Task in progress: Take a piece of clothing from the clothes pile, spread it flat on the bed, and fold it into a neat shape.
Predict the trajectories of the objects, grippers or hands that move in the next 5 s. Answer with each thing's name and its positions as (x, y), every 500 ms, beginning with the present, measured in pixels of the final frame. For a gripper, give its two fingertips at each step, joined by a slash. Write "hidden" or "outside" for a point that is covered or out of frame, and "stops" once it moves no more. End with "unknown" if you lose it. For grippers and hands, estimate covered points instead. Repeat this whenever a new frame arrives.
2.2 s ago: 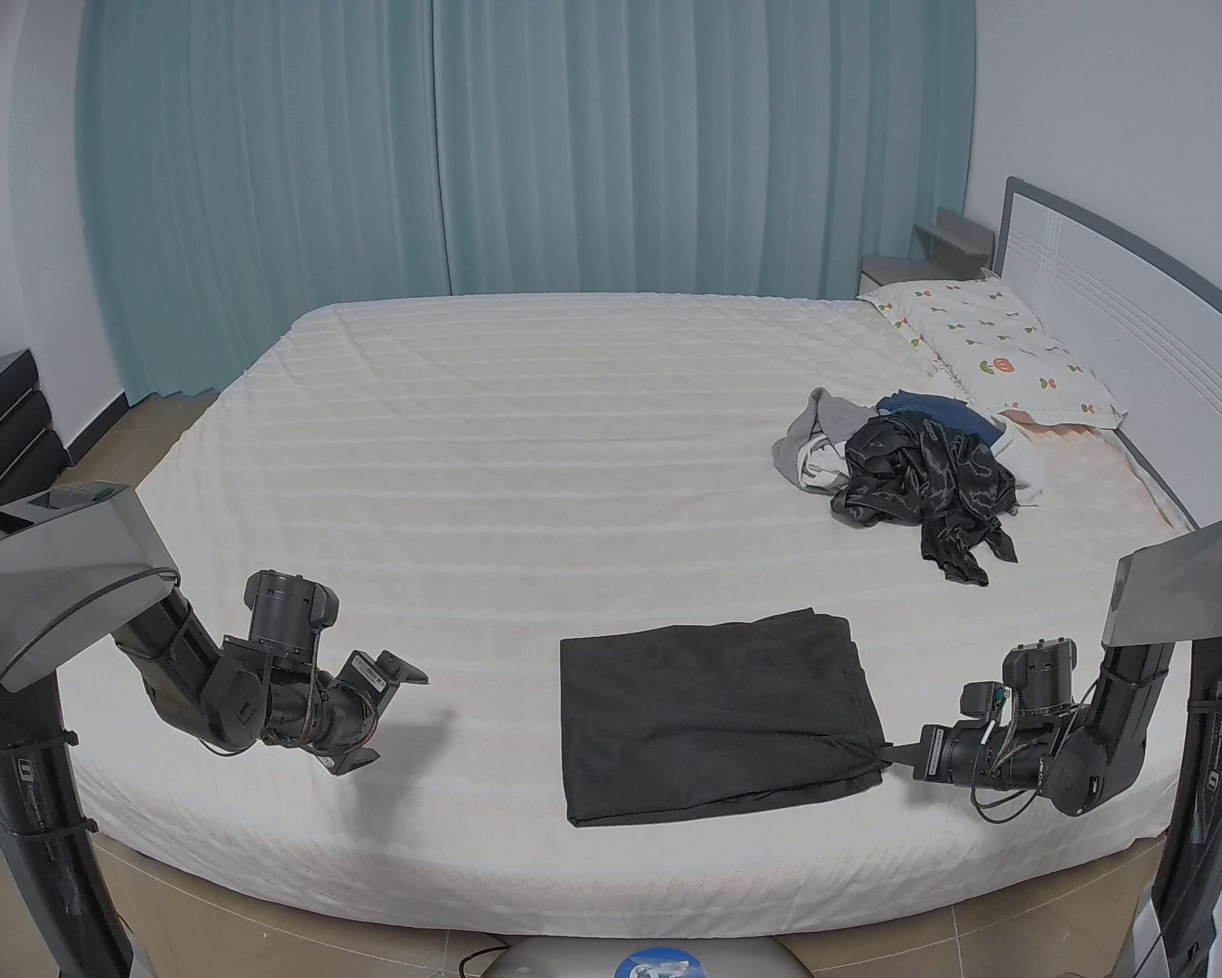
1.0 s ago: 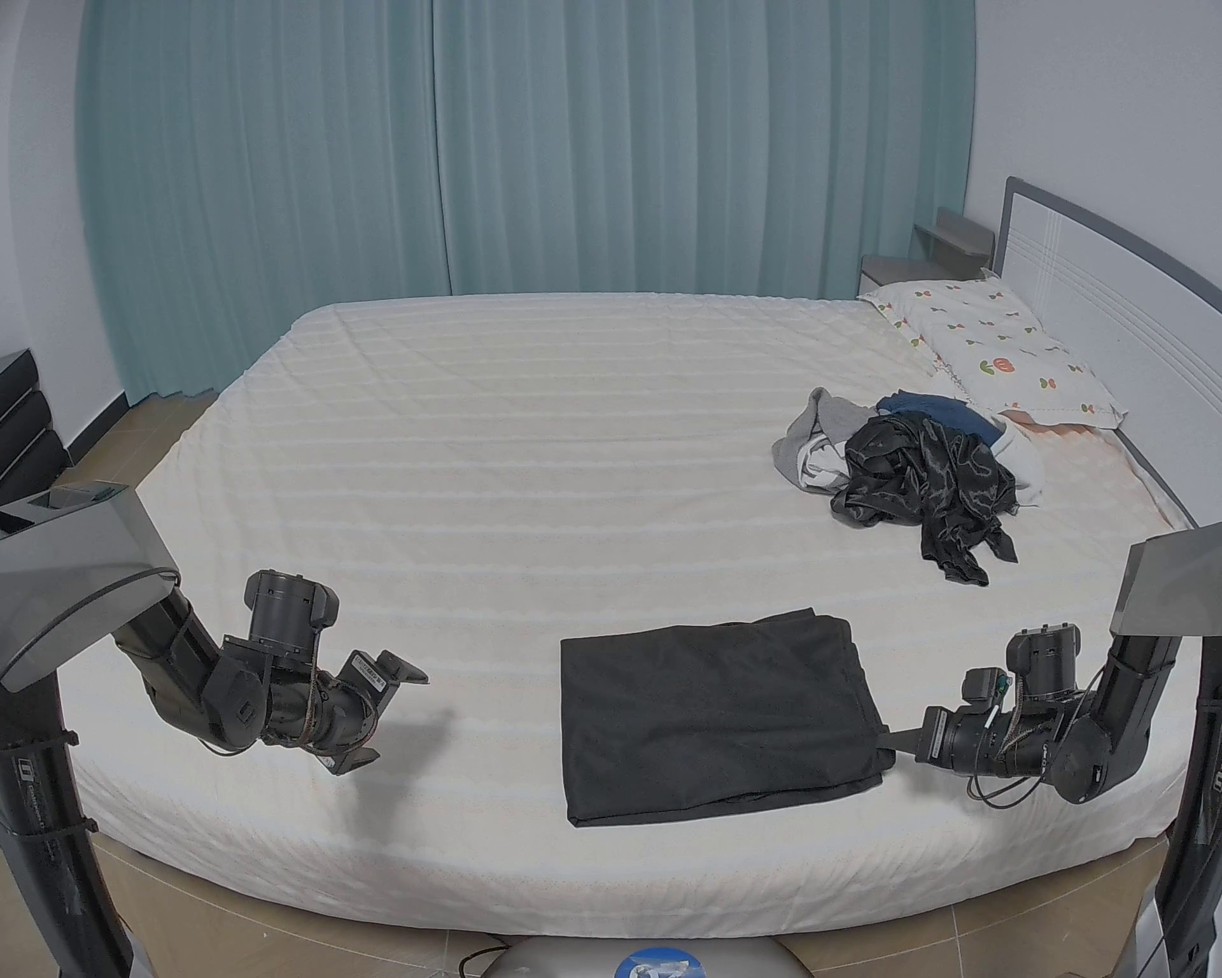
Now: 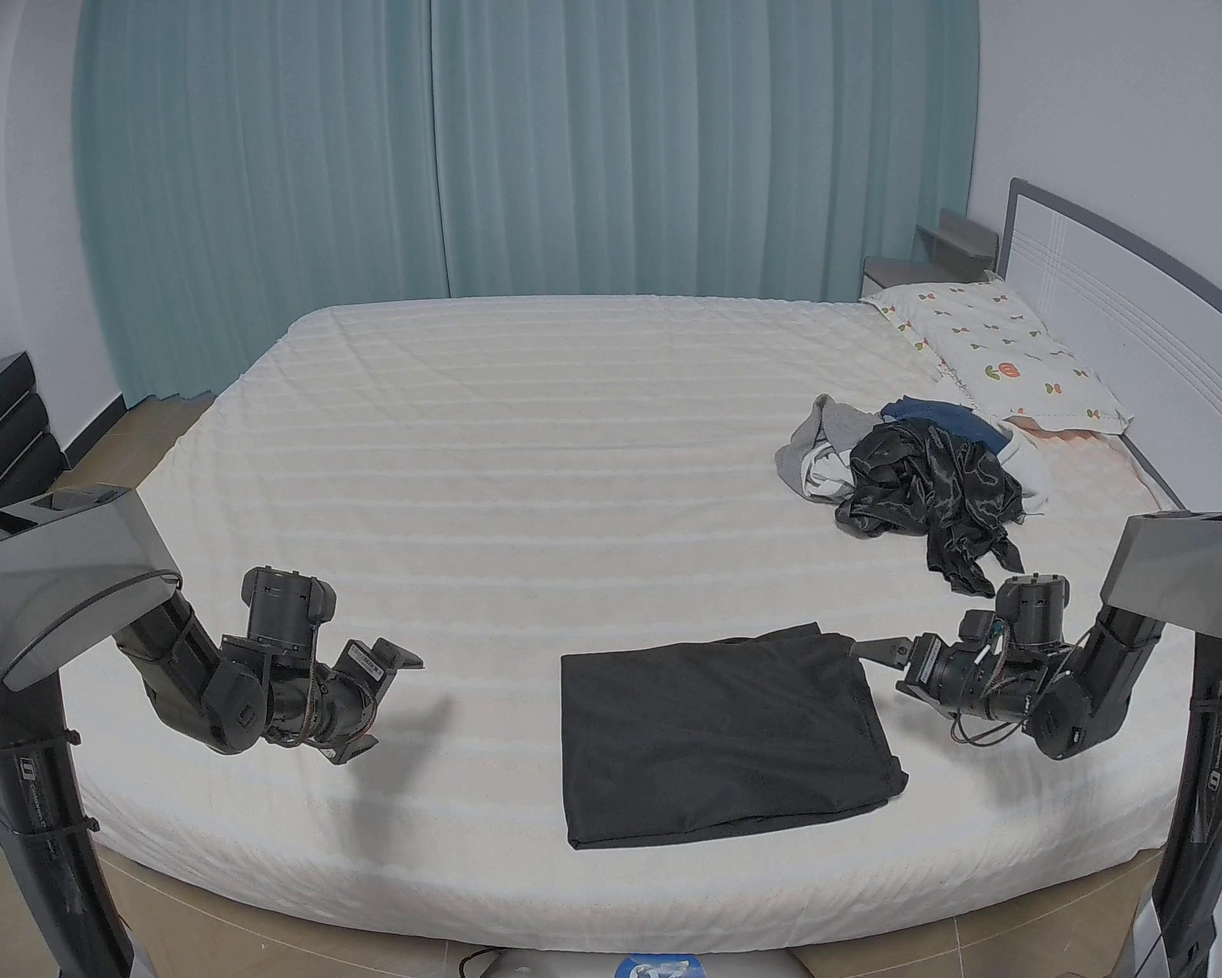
folded black trousers: (722, 737) (723, 745) (724, 747) (724, 747) (723, 736) (719, 722) (692, 721) (624, 725) (604, 730) stops
robot's left gripper: (377, 737)/(421, 663) (375, 737)/(419, 665) (375, 738)/(419, 665) (375, 738)/(419, 666) (384, 740)/(430, 668) (403, 739)/(448, 665) (430, 747)/(479, 672) (440, 742)/(497, 675) (418, 730)/(484, 683) (432, 715)/(495, 670) (432, 726)/(497, 688)
robot's right gripper: (853, 635)/(896, 673) (844, 629)/(856, 643) (862, 626)/(864, 629) (860, 621)/(873, 639) (869, 610)/(897, 661) (870, 610)/(898, 661) (869, 610)/(897, 661) (867, 612)/(896, 662) stops

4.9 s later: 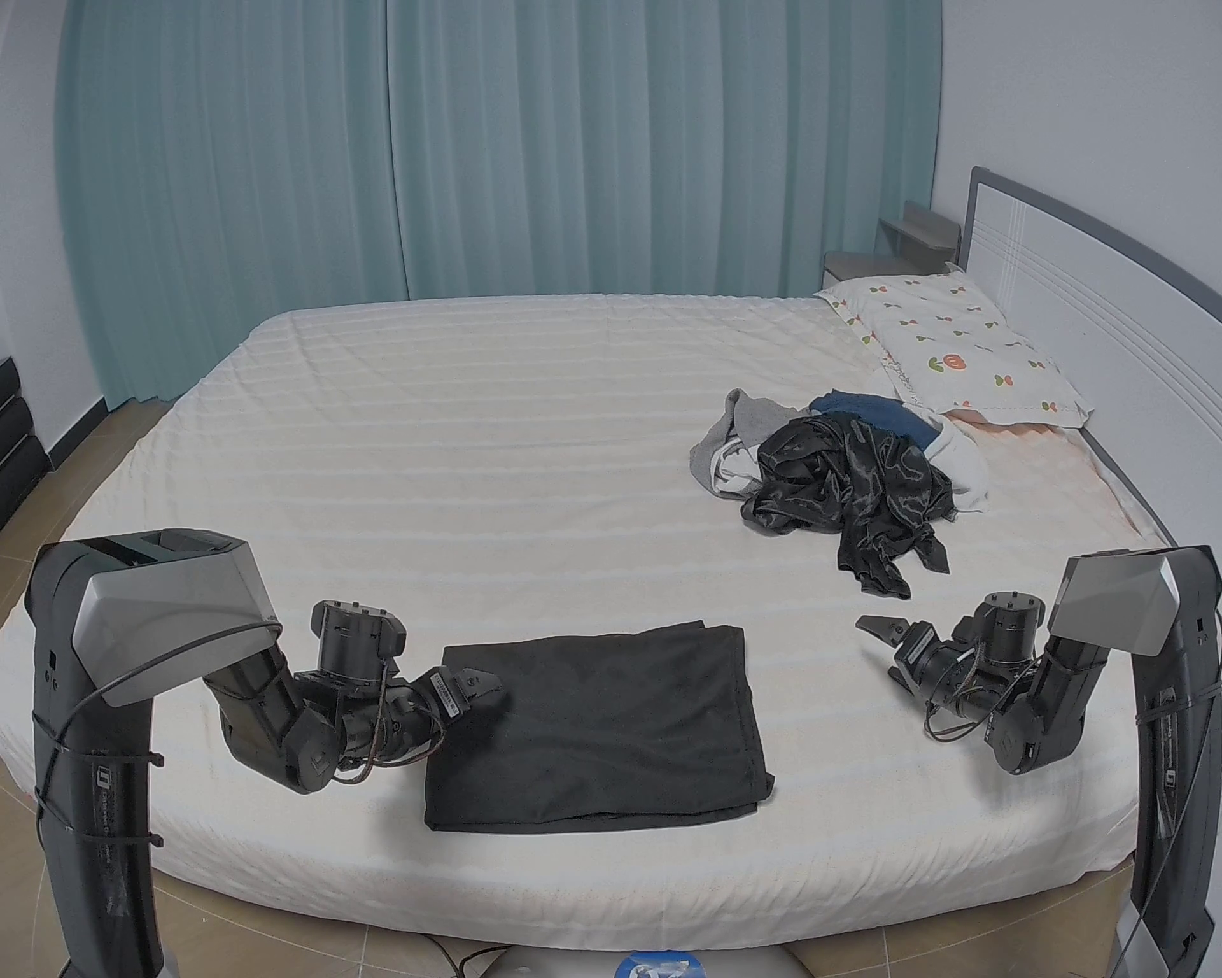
folded black trousers: (596, 732) (594, 730) (590, 730) (588, 734) (586, 739) (584, 744) (581, 749) (579, 755) stops
robot's left gripper: (432, 725)/(497, 684) (458, 714)/(463, 711) (453, 714)/(458, 711) (445, 713)/(450, 710) (432, 715)/(437, 711) (426, 715)/(431, 711) (426, 717)/(431, 714) (428, 725)/(435, 720) (416, 690)/(473, 643) (422, 686)/(473, 643) (426, 666)/(429, 664)

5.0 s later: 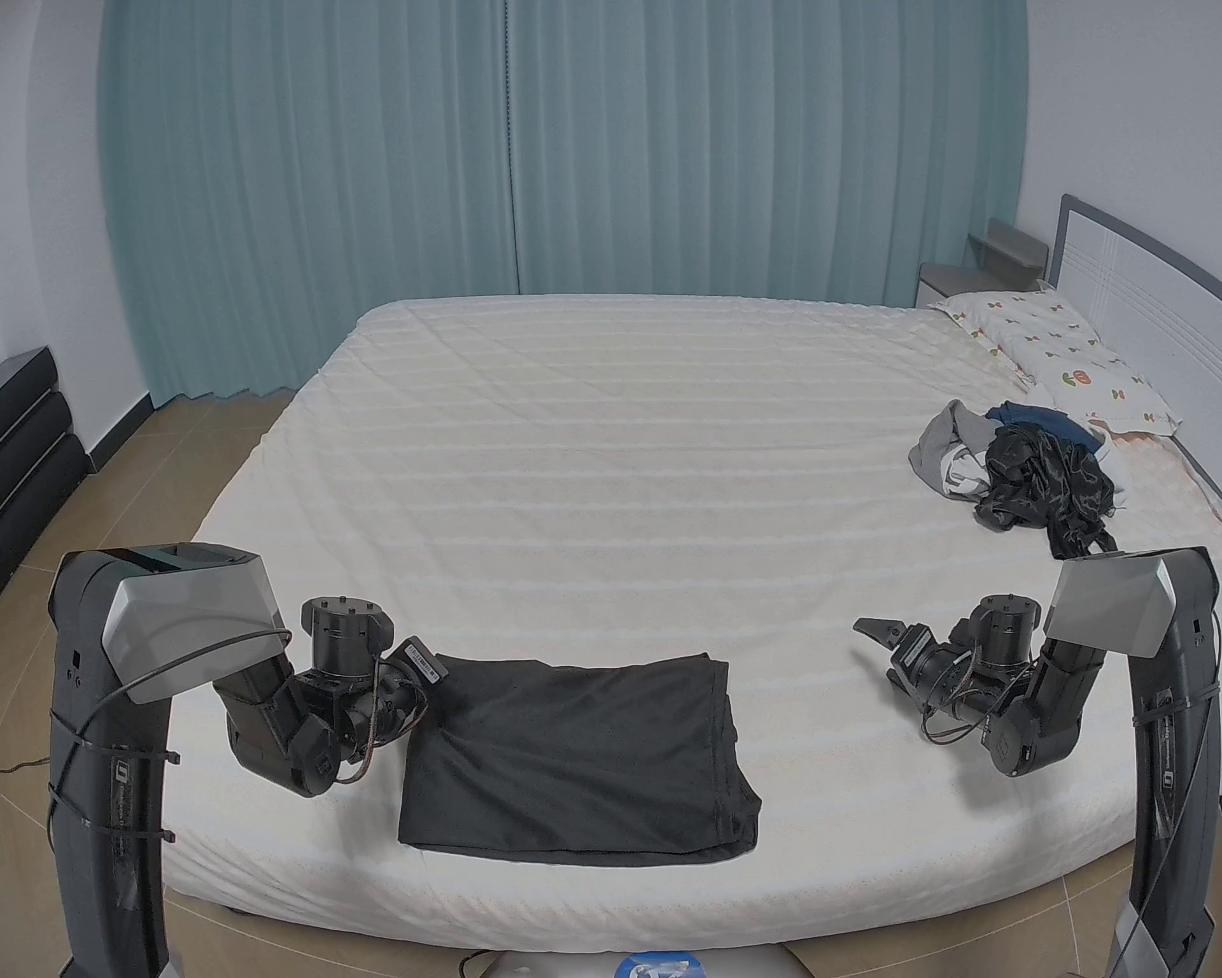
robot's left gripper: (426, 666)/(429, 664) (419, 663)/(425, 656) (360, 662)/(401, 599) (285, 603)/(330, 535) (183, 612)/(235, 557) (104, 728)/(159, 736) (86, 804)/(153, 859) (67, 802)/(149, 871) (73, 812)/(161, 879) (73, 813)/(155, 874) (50, 806)/(130, 848)
robot's right gripper: (862, 619)/(892, 667) (862, 618)/(892, 667) (893, 581)/(921, 633) (990, 508)/(1021, 563) (1102, 550)/(1129, 587) (1156, 772)/(1185, 728) (1149, 860)/(1202, 780) (1139, 843)/(1207, 770) (1150, 821)/(1217, 766) (1162, 807)/(1215, 780) (1168, 801)/outside

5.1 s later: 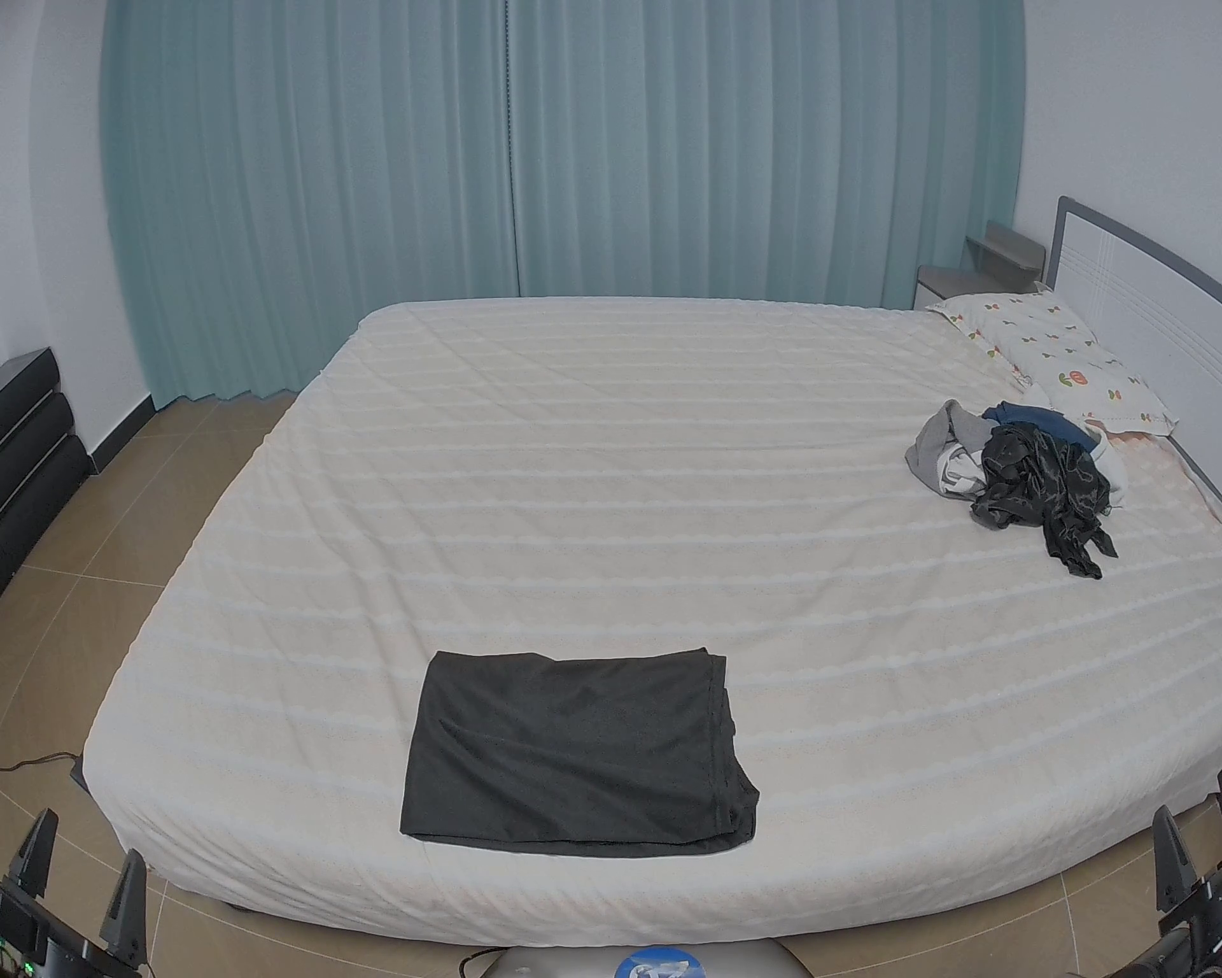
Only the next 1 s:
robot's right gripper: (1167, 802)/outside (1147, 823)/(1212, 779) (1148, 822)/(1212, 779)

